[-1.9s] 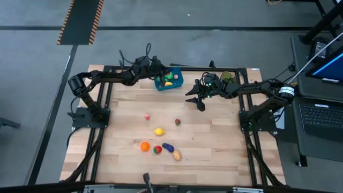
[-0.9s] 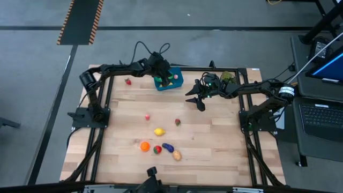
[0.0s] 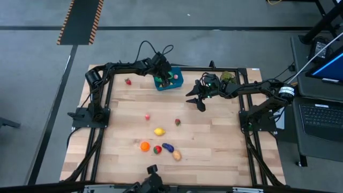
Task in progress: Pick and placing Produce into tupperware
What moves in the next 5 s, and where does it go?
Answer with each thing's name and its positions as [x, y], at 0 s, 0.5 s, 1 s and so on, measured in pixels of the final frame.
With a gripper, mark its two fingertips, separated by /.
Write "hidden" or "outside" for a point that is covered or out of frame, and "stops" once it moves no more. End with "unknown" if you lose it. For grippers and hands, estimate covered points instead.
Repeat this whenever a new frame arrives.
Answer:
robot's left gripper: [171, 76]/[171, 77] [172, 74]/[172, 77] [174, 74]/[175, 76] [165, 86]/[166, 87] [150, 96]/[150, 96] [146, 108]/[146, 109] [145, 103]/[146, 107] [144, 100]/[146, 107] [146, 111]/[147, 117] [145, 114]/[146, 121] [145, 114]/[146, 121]

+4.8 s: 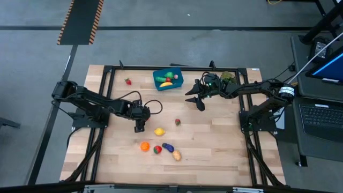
pink radish: [147, 118] hidden hidden hidden hidden hidden hidden [144, 103] [139, 101] [139, 106] [139, 103]
robot's left gripper: [145, 114]/[146, 121] [147, 114]/[148, 121] [147, 113]/[147, 120] [148, 113]/[148, 120] [148, 112]/[149, 119] [148, 114]/[148, 117] [151, 113]/[151, 115] [145, 100]/[145, 103] [141, 100]/[141, 103] [142, 106]/[142, 108] [141, 103]/[141, 106]

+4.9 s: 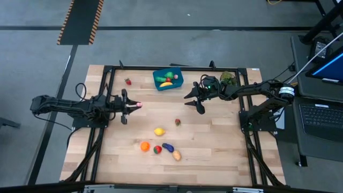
pink radish: [139, 105] [138, 98] [139, 92] [147, 84] [156, 77] hidden hidden hidden hidden hidden hidden
robot's left gripper: [141, 104]/[141, 106] [140, 97]/[141, 99] [140, 91]/[141, 93] [149, 84]/[150, 86] [159, 76]/[160, 78] [162, 71]/[163, 73] [159, 71]/[160, 73] [160, 74]/[161, 76] [158, 75]/[159, 77] [159, 75]/[160, 79] [157, 70]/[159, 74]

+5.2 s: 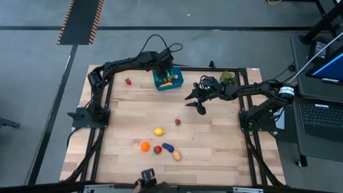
robot's left gripper: [162, 70]/[164, 74] [158, 83]/[159, 88] [144, 98]/[146, 103] [141, 106]/[142, 111] [140, 119]/[139, 125] [139, 121]/[138, 125] stops
robot's right gripper: [186, 105]/[185, 100] [185, 105]/[185, 99] [182, 109]/[182, 101] [182, 118]/[182, 109] [183, 123]/[185, 114] [178, 125]/[182, 117] [174, 123]/[179, 116] [174, 125]/[180, 118] [175, 125]/[180, 119] [175, 125]/[180, 119] [178, 124]/[182, 118]

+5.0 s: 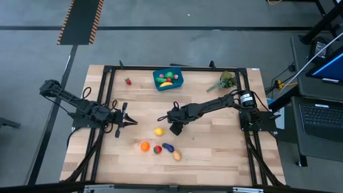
red strawberry: hidden hidden hidden hidden [192, 106] [197, 105] [201, 103] [203, 100] [198, 95] [188, 85] [181, 78]
robot's left gripper: [138, 123]/[138, 124] [138, 123]/[138, 124] [138, 123]/[138, 124] [138, 121]/[138, 124] [138, 121]/[138, 124] [138, 122]/[138, 123] [138, 121]/[138, 122] [139, 117]/[139, 117] [139, 112]/[139, 113] stops
robot's right gripper: [178, 124]/[182, 118] [179, 123]/[181, 120] [178, 122]/[180, 119] [182, 112]/[183, 108] [191, 108]/[193, 104] [196, 109]/[196, 105] [199, 106]/[199, 101] [201, 104]/[200, 99] [199, 100]/[199, 95] [184, 86]/[186, 82] [177, 82]/[179, 78]

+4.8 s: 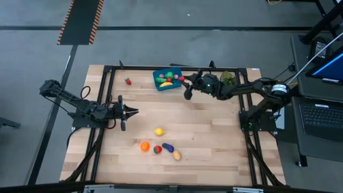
red strawberry: [182, 79] [179, 76] [177, 74] [175, 72] [174, 74] [175, 75] hidden hidden [175, 80] stops
robot's left gripper: [139, 110]/[139, 112] [139, 111]/[139, 111] [139, 111]/[139, 111] [139, 110]/[139, 112] [139, 110]/[139, 112] [139, 111]/[139, 112] [138, 110]/[138, 111] [138, 109]/[139, 111] [138, 108]/[139, 111] [138, 106]/[139, 110] [135, 98]/[138, 105]
robot's right gripper: [180, 81]/[182, 77] [176, 83]/[178, 79] [176, 77]/[177, 73] [175, 74]/[176, 70] [174, 76]/[176, 73] [174, 77]/[176, 73] [175, 75]/[177, 70] [171, 76]/[174, 71] [172, 80]/[175, 74] [181, 96]/[183, 89] [182, 99]/[183, 92]

